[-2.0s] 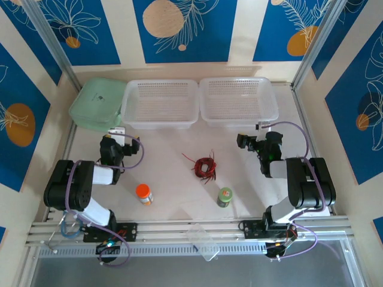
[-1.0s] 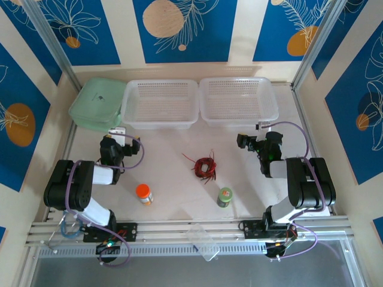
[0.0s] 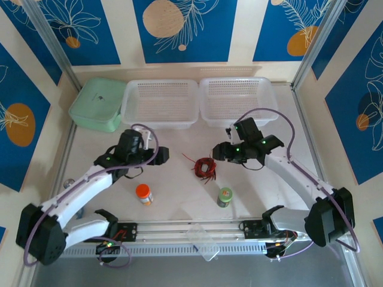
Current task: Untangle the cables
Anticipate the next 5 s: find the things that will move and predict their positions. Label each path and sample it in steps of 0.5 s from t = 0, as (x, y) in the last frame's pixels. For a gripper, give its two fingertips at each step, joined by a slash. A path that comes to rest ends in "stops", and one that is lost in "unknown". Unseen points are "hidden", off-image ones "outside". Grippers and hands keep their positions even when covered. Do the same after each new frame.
red and black cable bundle: (205, 168) (205, 168) (206, 168) (206, 168) (204, 168) (206, 167) (210, 169) (212, 170) (213, 169) (215, 167) (216, 167)
robot's left gripper: (150, 151)/(167, 152) (184, 160)/(198, 163) (195, 166)/(204, 168) (200, 166)/(201, 166) (198, 163)/(199, 163) (199, 168)/(200, 168) (190, 167)/(200, 170) (194, 162)/(204, 166) (196, 172)/(204, 176) (202, 169)/(202, 169) (188, 154)/(196, 158)
robot's right gripper: (215, 155)/(226, 157) (210, 173)/(219, 174) (211, 170)/(215, 171) (213, 166)/(220, 168) (213, 165)/(219, 166) (217, 166)/(217, 166) (223, 168)/(224, 168) (218, 162)/(228, 163) (220, 166)/(228, 165) (224, 166)/(224, 166) (227, 168)/(227, 169)

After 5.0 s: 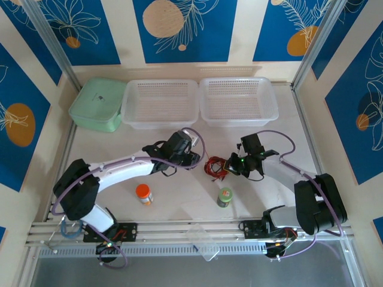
red and black cable bundle: (216, 167) (216, 167) (216, 168) (215, 169) (211, 167) (208, 170) (207, 170) (206, 171) (203, 169) (204, 167) (203, 163)
robot's left gripper: (188, 154)/(196, 158) (202, 159)/(208, 166) (204, 162)/(211, 171) (208, 167)/(208, 168) (200, 163)/(200, 163) (199, 165)/(199, 165) (197, 169)/(197, 169) (196, 167)/(196, 167) (194, 166)/(194, 166) (189, 165)/(192, 167) (181, 156)/(193, 162)
robot's right gripper: (227, 168)/(227, 169) (226, 167)/(226, 168) (224, 168)/(224, 168) (225, 169)/(226, 169) (222, 167)/(222, 167) (220, 170)/(220, 170) (221, 164)/(229, 165) (208, 164)/(216, 161) (211, 166)/(211, 166) (210, 163)/(210, 163) (210, 162)/(210, 162)

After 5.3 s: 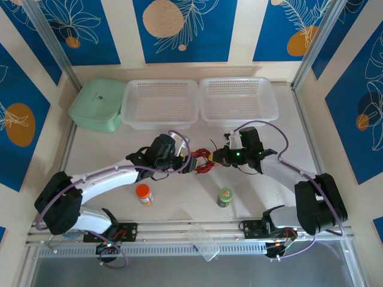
red and black cable bundle: (202, 161) (203, 161) (205, 159) (203, 162) (205, 161) (205, 163) (202, 165) (202, 166) (206, 163) (209, 164) (209, 168)
robot's left gripper: (183, 156)/(195, 162) (191, 161)/(200, 167) (200, 162)/(201, 163) (199, 165)/(200, 165) (198, 163)/(199, 164) (200, 168)/(200, 169) (198, 166)/(198, 167) (184, 146)/(192, 156) (183, 155)/(189, 168) (192, 155)/(193, 167) (197, 155)/(196, 168)
robot's right gripper: (211, 158)/(211, 158) (212, 159)/(212, 159) (213, 157)/(213, 157) (211, 159)/(212, 160) (213, 152)/(220, 151) (208, 157)/(211, 154) (208, 155)/(208, 155) (208, 158)/(209, 157) (214, 156)/(215, 156) (215, 157)/(215, 157) (213, 161)/(213, 161)

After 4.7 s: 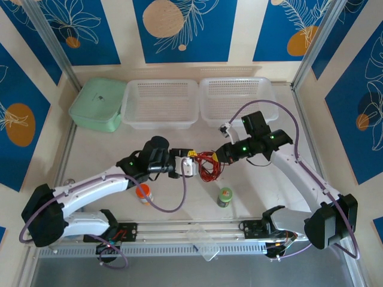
red and black cable bundle: (209, 166) (209, 169) (209, 171) (209, 171) (207, 169) (205, 165) (203, 162) (197, 159) (194, 157) (192, 156) (191, 155)
robot's left gripper: (196, 155)/(196, 168) (198, 154)/(197, 168) (198, 158)/(197, 168) (198, 163)/(198, 164) (194, 160)/(194, 161) (186, 156)/(186, 156) (183, 156)/(183, 156) (180, 155)/(180, 155) (180, 156)/(181, 156) (185, 160)/(186, 160) (181, 159)/(181, 159)
robot's right gripper: (214, 157)/(215, 157) (212, 162)/(213, 161) (212, 162)/(212, 162) (211, 163)/(212, 162) (216, 161)/(217, 161) (219, 165)/(220, 165) (220, 167)/(221, 168) (220, 162)/(225, 163) (211, 162)/(221, 163) (202, 161)/(211, 164) (201, 164)/(210, 168)

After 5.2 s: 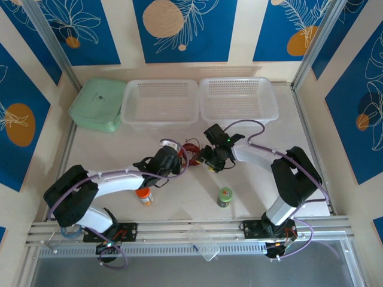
red and black cable bundle: (190, 154) (190, 152) (189, 152) (189, 154) (187, 154) (187, 155) (191, 156) (198, 158) (206, 157) (210, 155) (210, 155)
robot's left gripper: (178, 159)/(179, 159) (180, 158)/(180, 158) (181, 159)/(182, 159) (179, 161)/(180, 161) (178, 163)/(179, 163) (178, 162)/(179, 162) (174, 158)/(174, 158) (169, 153)/(171, 154) (176, 155)/(186, 163) (199, 158)/(208, 167) (204, 157)/(210, 160)
robot's right gripper: (200, 162)/(210, 167) (196, 159)/(204, 167) (199, 160)/(204, 166) (197, 159)/(202, 165) (194, 159)/(199, 164) (196, 161)/(197, 161) (208, 156)/(208, 156) (214, 156)/(214, 156) (227, 149)/(228, 149) (225, 151)/(225, 151) (224, 153)/(224, 153)

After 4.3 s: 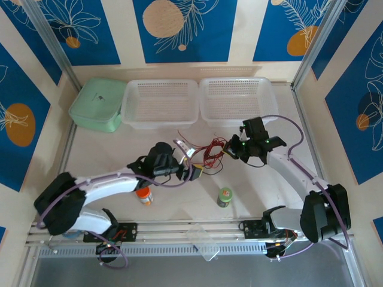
red and black cable bundle: (211, 154) (210, 155) (209, 156) (208, 158) (202, 162) (202, 162) (201, 163) (202, 161) (203, 160) (207, 158) (209, 160)
robot's left gripper: (191, 156)/(201, 167) (202, 158)/(211, 163) (207, 158)/(207, 159) (192, 153)/(192, 153) (175, 151)/(180, 154) (184, 152)/(193, 159) (189, 151)/(198, 159) (188, 154)/(197, 161) (191, 155)/(199, 162) (183, 156)/(191, 162) (176, 151)/(184, 158)
robot's right gripper: (225, 151)/(225, 151) (224, 151)/(225, 151) (225, 152)/(225, 152) (230, 154)/(230, 154) (233, 160)/(233, 160) (228, 157)/(239, 161) (209, 157)/(229, 164) (210, 156)/(226, 161) (208, 156)/(222, 160) (226, 157)/(230, 158) (231, 155)/(245, 154)

